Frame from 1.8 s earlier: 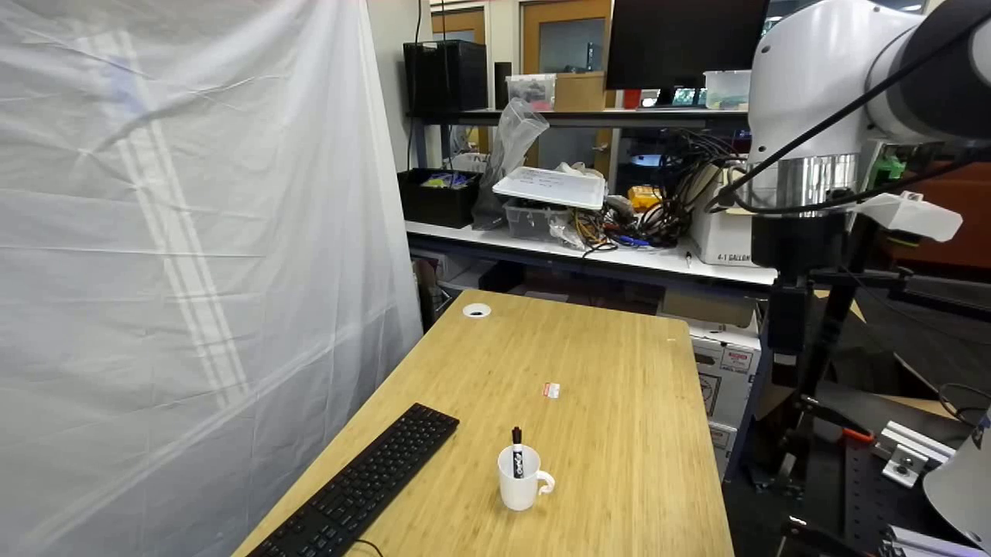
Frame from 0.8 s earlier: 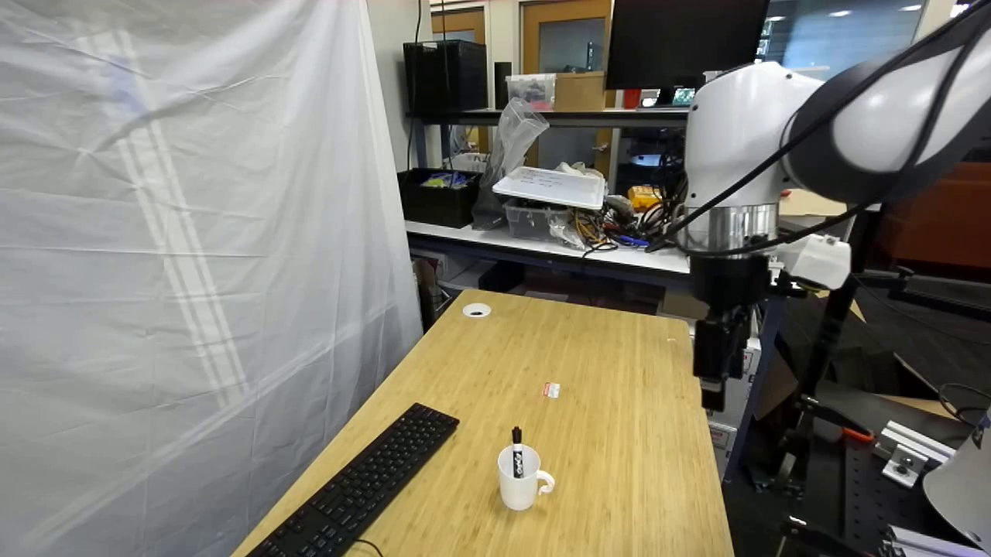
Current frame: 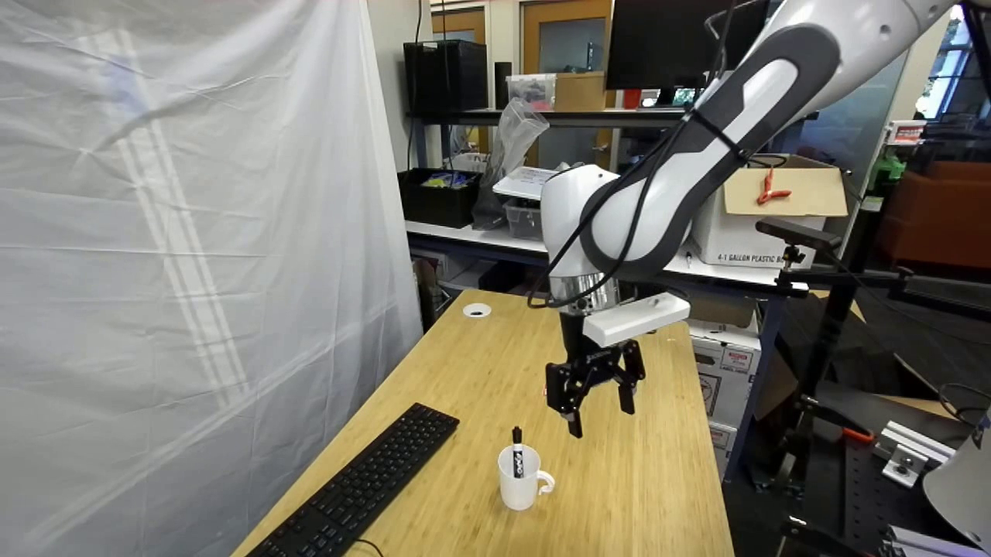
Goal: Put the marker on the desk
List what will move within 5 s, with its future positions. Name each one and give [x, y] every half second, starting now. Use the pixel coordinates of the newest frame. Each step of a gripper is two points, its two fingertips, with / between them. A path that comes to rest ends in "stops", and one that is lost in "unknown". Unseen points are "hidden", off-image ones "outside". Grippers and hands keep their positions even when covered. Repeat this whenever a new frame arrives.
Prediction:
gripper: [623, 410]/[577, 432] [607, 409]/[557, 427] [590, 394]/[539, 416] [581, 388]/[536, 419] [569, 384]/[528, 416] [563, 358]/[521, 382] [562, 358]/[520, 382] [562, 358]/[520, 382] [563, 359]/[520, 383] [554, 374]/[511, 392] [539, 384]/[497, 399]

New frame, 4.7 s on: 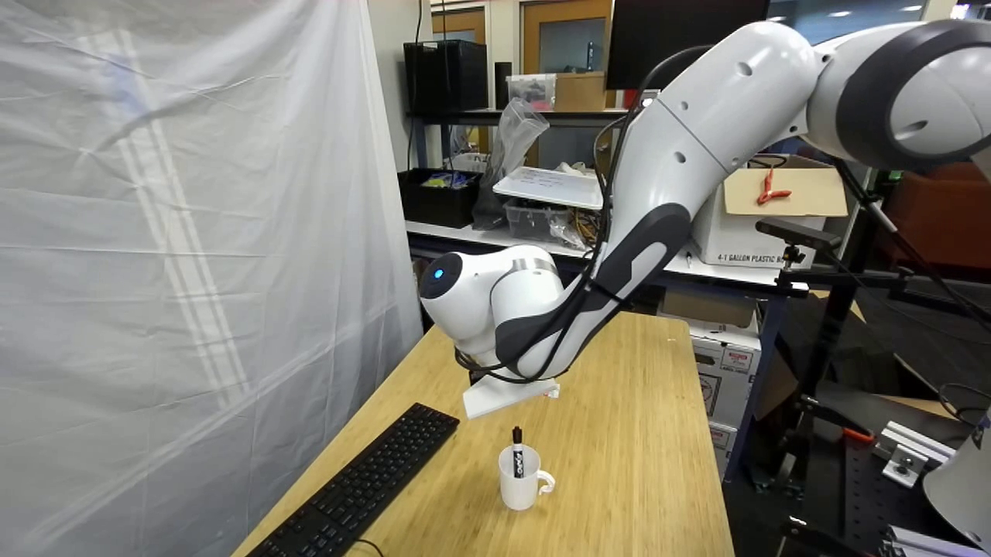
black and white marker: [519, 463] [519, 463] [519, 463] [519, 463] [519, 463] [525, 464] [528, 465] [523, 458] [512, 440] [519, 421] [565, 412]
gripper: [546, 380]/[503, 397] [536, 386]/[493, 400] [541, 416]/[498, 430] [540, 428]/[496, 442] [544, 433]/[501, 447] [538, 440]/[514, 448] [530, 443]/[522, 446] [521, 432]/[512, 435] [514, 411]/[505, 414] [509, 398]/[499, 401] [553, 389]/[545, 392]

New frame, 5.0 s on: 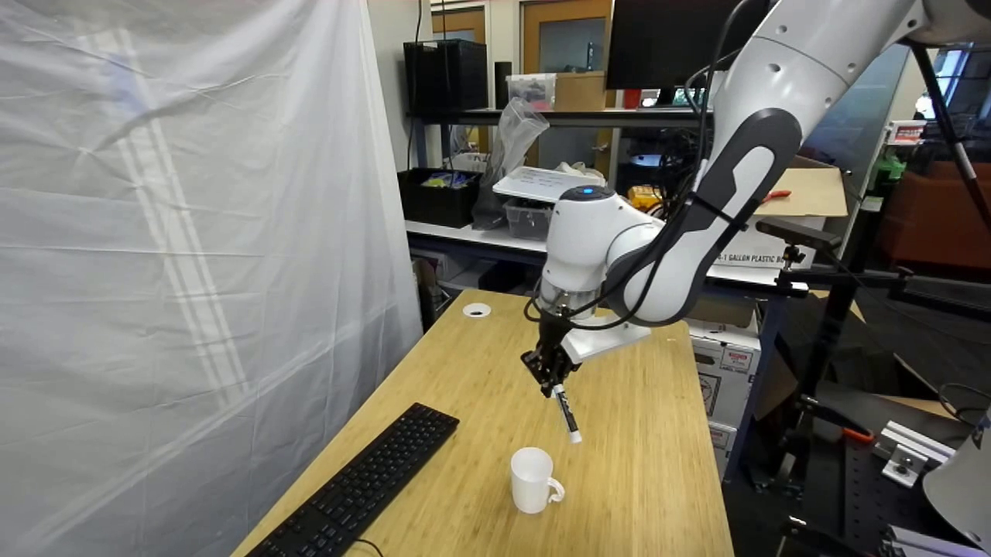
black and white marker: [565, 412] [638, 395] [657, 378] [641, 395] [625, 412] [613, 426] [606, 432] [600, 437] stops
gripper: [553, 389]/[545, 392] [618, 380]/[613, 385] [633, 370]/[631, 375] [607, 398]/[605, 404] [604, 413]/[603, 419] [591, 420]/[589, 426] [586, 424]/[584, 430] [585, 415]/[576, 436] [580, 389]/[562, 418] [590, 372]/[569, 403] [608, 365]/[586, 397]

